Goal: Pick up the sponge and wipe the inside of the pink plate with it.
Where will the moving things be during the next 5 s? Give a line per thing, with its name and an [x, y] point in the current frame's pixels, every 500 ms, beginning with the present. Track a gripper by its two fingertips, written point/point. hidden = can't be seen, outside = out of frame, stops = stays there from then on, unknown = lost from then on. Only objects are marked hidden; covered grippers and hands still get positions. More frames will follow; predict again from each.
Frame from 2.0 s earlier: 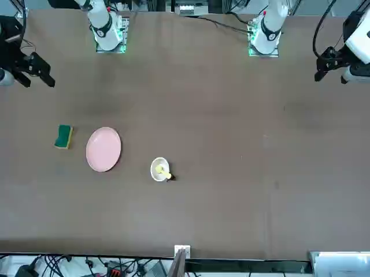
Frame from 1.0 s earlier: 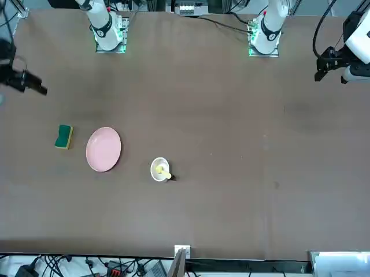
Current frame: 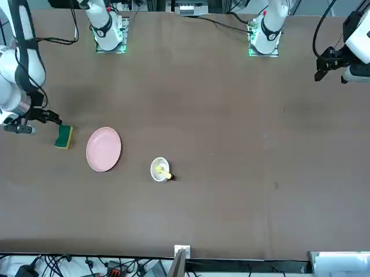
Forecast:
green and yellow sponge: [64, 137] [64, 137] [64, 137] [64, 137] [64, 137] [65, 137] [65, 138] [62, 139] [65, 140] [86, 145] [102, 146]
left gripper: [61, 123]/[46, 122] [67, 129]/[58, 128] [68, 134]/[60, 132] [68, 136]/[62, 134] [69, 138]/[63, 135] [71, 140]/[65, 136] [71, 141]/[66, 137] [66, 142]/[63, 139] [68, 143]/[65, 140] [88, 149]/[85, 145] [103, 153]/[101, 149]

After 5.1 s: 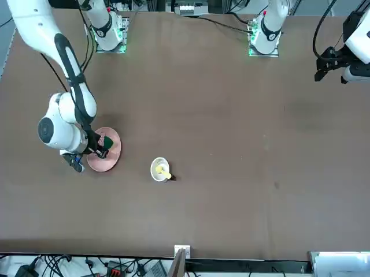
green and yellow sponge: [106, 147] [103, 144] [99, 143] [95, 148] [99, 154] [106, 155] [113, 152] [111, 145] [105, 137] [98, 139] [98, 146]
left gripper: [106, 155]/[105, 149] [104, 152]/[103, 147] [100, 150]/[98, 146] [97, 155]/[95, 150] [100, 161]/[99, 157] [108, 162]/[107, 158] [114, 159]/[113, 155] [111, 152]/[110, 147] [103, 144]/[103, 140] [97, 146]/[96, 141] [97, 153]/[96, 148]

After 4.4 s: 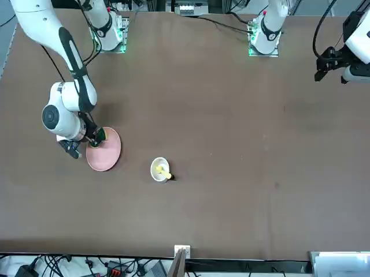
green and yellow sponge: [98, 137] [98, 144] [97, 151] [104, 152] [110, 150] [110, 143] [108, 139] [103, 138] [91, 137] [73, 135] [64, 134]
left gripper: [97, 144]/[97, 139] [97, 151]/[96, 147] [97, 159]/[96, 154] [103, 160]/[103, 155] [110, 159]/[109, 153] [109, 155]/[109, 148] [106, 151]/[106, 144] [101, 149]/[101, 143] [91, 147]/[90, 141] [75, 142]/[73, 137] [66, 138]/[64, 134]

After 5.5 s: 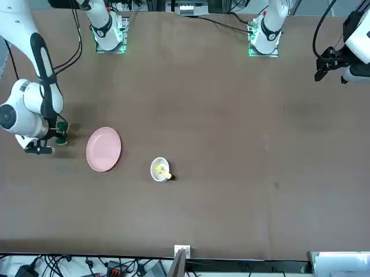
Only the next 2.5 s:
left gripper: [66, 136]/[63, 133] [72, 136]/[67, 133] [69, 137]/[64, 134] [55, 137]/[42, 136] [46, 130]/[24, 130] [45, 124]/[22, 125]

